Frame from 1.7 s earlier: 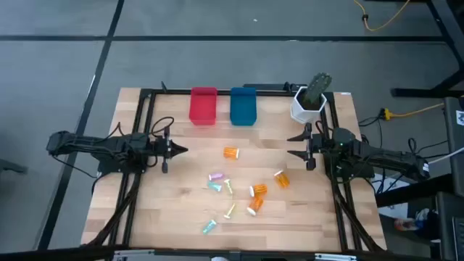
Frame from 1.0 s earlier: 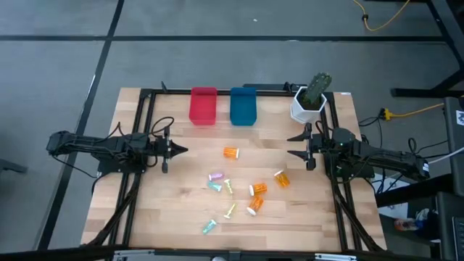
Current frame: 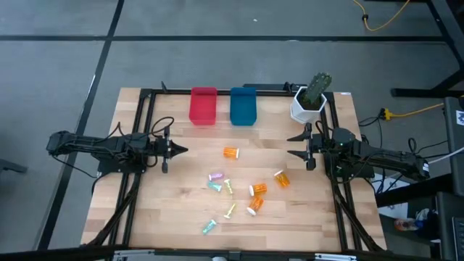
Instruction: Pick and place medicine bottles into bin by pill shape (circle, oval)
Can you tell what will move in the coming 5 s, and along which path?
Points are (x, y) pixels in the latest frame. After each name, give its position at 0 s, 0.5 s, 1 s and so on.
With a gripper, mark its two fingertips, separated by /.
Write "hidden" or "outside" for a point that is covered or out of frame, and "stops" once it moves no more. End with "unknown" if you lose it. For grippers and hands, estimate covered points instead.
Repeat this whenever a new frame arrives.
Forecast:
robot's left gripper: (188, 150)/(188, 150) (188, 150)/(188, 150) (188, 145)/(188, 145) (187, 139)/(187, 139) (187, 137)/(187, 137) (187, 136)/(187, 136) (187, 136)/(187, 136) (198, 156)/(198, 156) (198, 184)/(198, 184) (201, 216)/(201, 216) (212, 233)/(212, 233)

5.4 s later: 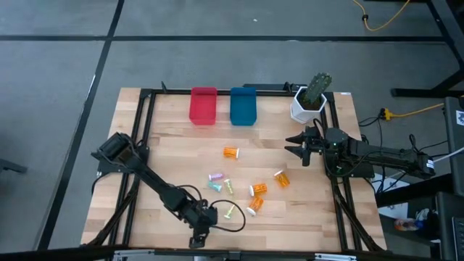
teal bottle: (215, 186) (215, 186) (215, 186) hidden hidden (219, 142) (219, 142) (219, 142) (219, 142) hidden hidden
purple bottle: (216, 176) (216, 176) (216, 176) hidden hidden (218, 137) (218, 137) (218, 137) (218, 137) hidden hidden
slim yellow bottle: (228, 186) (228, 186) (228, 186) (229, 186) hidden hidden (228, 186) (228, 186) (241, 188) stops
slim yellow bottle: (230, 211) (230, 211) (230, 211) (230, 211) (230, 211) (230, 211) hidden hidden hidden (216, 157) (216, 157)
orange pill bottle: (231, 153) (231, 153) (231, 153) (231, 153) (232, 151) (233, 148) (233, 147) (233, 147) (233, 147) (236, 145) (237, 142)
robot's left gripper: (208, 232)/(208, 232) (208, 231)/(208, 231) (214, 216)/(214, 216) (217, 194)/(217, 194) (217, 157)/(217, 157) (227, 192)/(227, 192) (235, 223)/(235, 223) (234, 213)/(234, 213) (235, 184)/(235, 184) (233, 151)/(233, 151) (211, 167)/(211, 167)

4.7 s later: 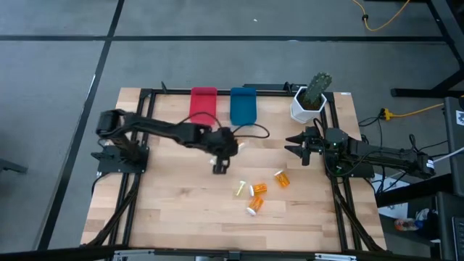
robot's left gripper: (234, 155)/(234, 155) (202, 157)/(202, 157) (195, 155)/(195, 155) (194, 153)/(194, 153) (201, 149)/(201, 149) (204, 155)/(205, 157) (212, 160)/(213, 163) (215, 156)/(217, 161) (217, 157)/(220, 162) (221, 153)/(225, 157) (216, 152)/(220, 155)
robot's right gripper: (285, 147)/(286, 140) (285, 147)/(286, 140) (287, 157)/(285, 149) (286, 180)/(281, 171) (259, 174)/(260, 163) (243, 167)/(243, 157) (242, 162)/(243, 152) stops

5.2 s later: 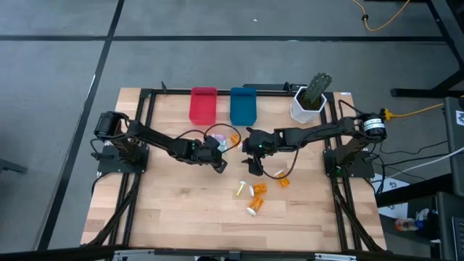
robot's left gripper: (216, 153)/(220, 156) (219, 155)/(223, 158) (210, 158)/(214, 161) (204, 152)/(208, 156) (201, 120)/(206, 124) (197, 103)/(202, 106) (203, 103)/(206, 106) (206, 101)/(209, 105) (199, 101)/(205, 107) (175, 113)/(181, 120) (176, 125)/(181, 132)
robot's right gripper: (242, 162)/(243, 153) (243, 166)/(244, 157) (244, 166)/(244, 156) (243, 166)/(244, 156) (243, 166)/(244, 156) (244, 166)/(244, 157) (244, 167)/(245, 157) (245, 167)/(245, 157) (247, 167)/(248, 157) (253, 168)/(253, 158) (260, 175)/(259, 164)

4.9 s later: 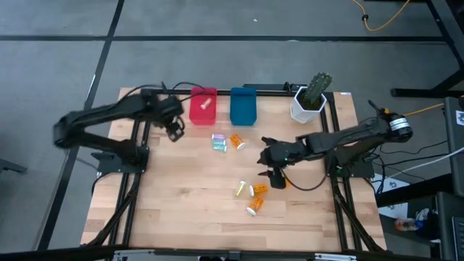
robot's left gripper: (170, 119)/(176, 126) (186, 126)/(188, 134) (185, 130)/(187, 138) (187, 134)/(189, 142) (188, 142)/(189, 150) stops
robot's right gripper: (259, 175)/(258, 164) (259, 173)/(259, 162) (260, 173)/(259, 161) (259, 169)/(260, 158) (270, 171)/(272, 161) (281, 180)/(286, 171) (279, 181)/(285, 171) (279, 184)/(288, 174) (278, 183)/(287, 173) (274, 168)/(279, 162) (246, 125)/(250, 119)

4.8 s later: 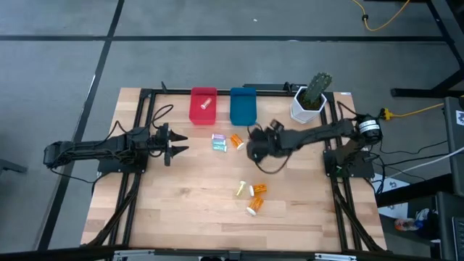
orange pill bottle: hidden hidden (244, 102) (242, 112) stops
robot's left gripper: (188, 140)/(189, 148) (188, 140)/(189, 148) (188, 139)/(189, 147) (188, 139)/(189, 147) (189, 149)/(187, 157) (190, 156)/(189, 164) (201, 154)/(201, 163) (204, 146)/(206, 155) stops
robot's right gripper: (257, 139)/(262, 133) (244, 110)/(249, 104) (240, 105)/(246, 99) (238, 107)/(246, 100) (232, 146)/(233, 137) (239, 159)/(242, 147) (239, 150)/(243, 139) (237, 146)/(242, 135) (236, 148)/(242, 138) (238, 148)/(243, 139) (239, 143)/(243, 134)

